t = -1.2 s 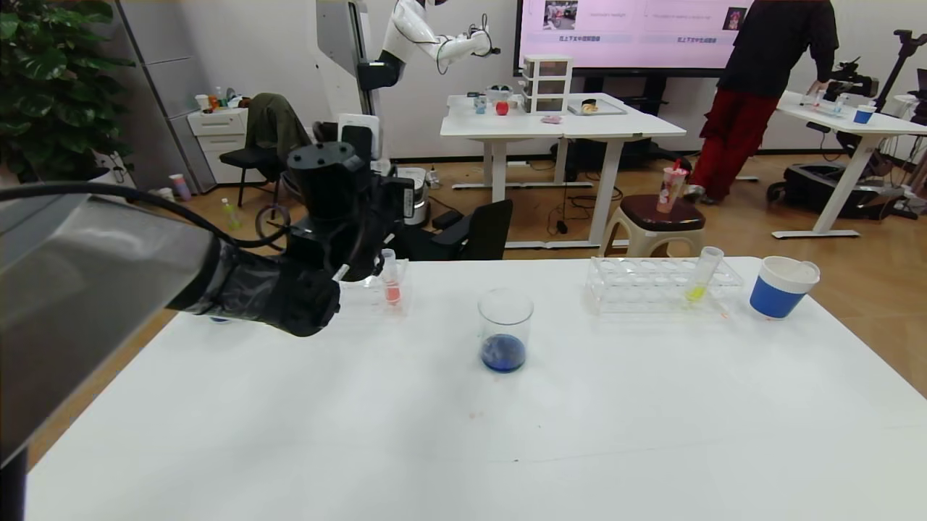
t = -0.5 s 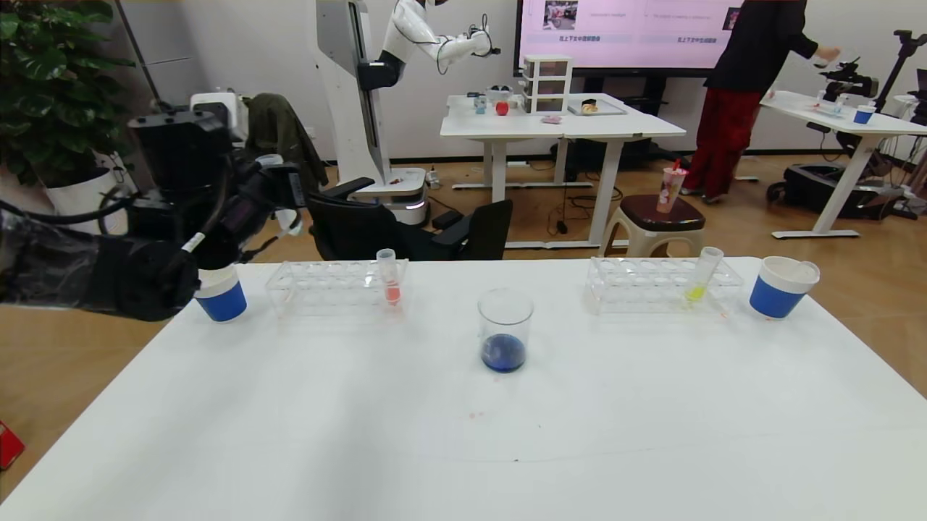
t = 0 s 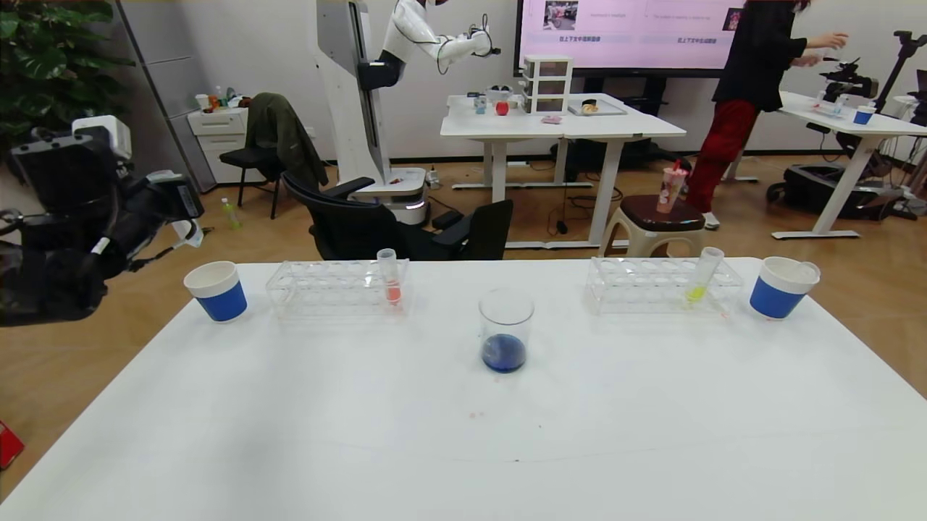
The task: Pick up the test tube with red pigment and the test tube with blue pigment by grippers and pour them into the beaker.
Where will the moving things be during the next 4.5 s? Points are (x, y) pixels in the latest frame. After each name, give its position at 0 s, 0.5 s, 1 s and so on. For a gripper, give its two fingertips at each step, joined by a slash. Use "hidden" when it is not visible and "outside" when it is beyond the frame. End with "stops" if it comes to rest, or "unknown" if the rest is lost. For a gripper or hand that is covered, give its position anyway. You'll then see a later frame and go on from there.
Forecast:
clear test tube: (178, 210) (199, 242) (208, 258) (216, 272) (225, 287) stops
robot's left gripper: (169, 185)/(189, 182) (186, 217)/(203, 214) (196, 246)/(213, 243) (175, 255)/(238, 244) (193, 209)/(258, 201) (214, 163)/(287, 159) (100, 156)/(207, 160) outside/(36, 339) outside outside

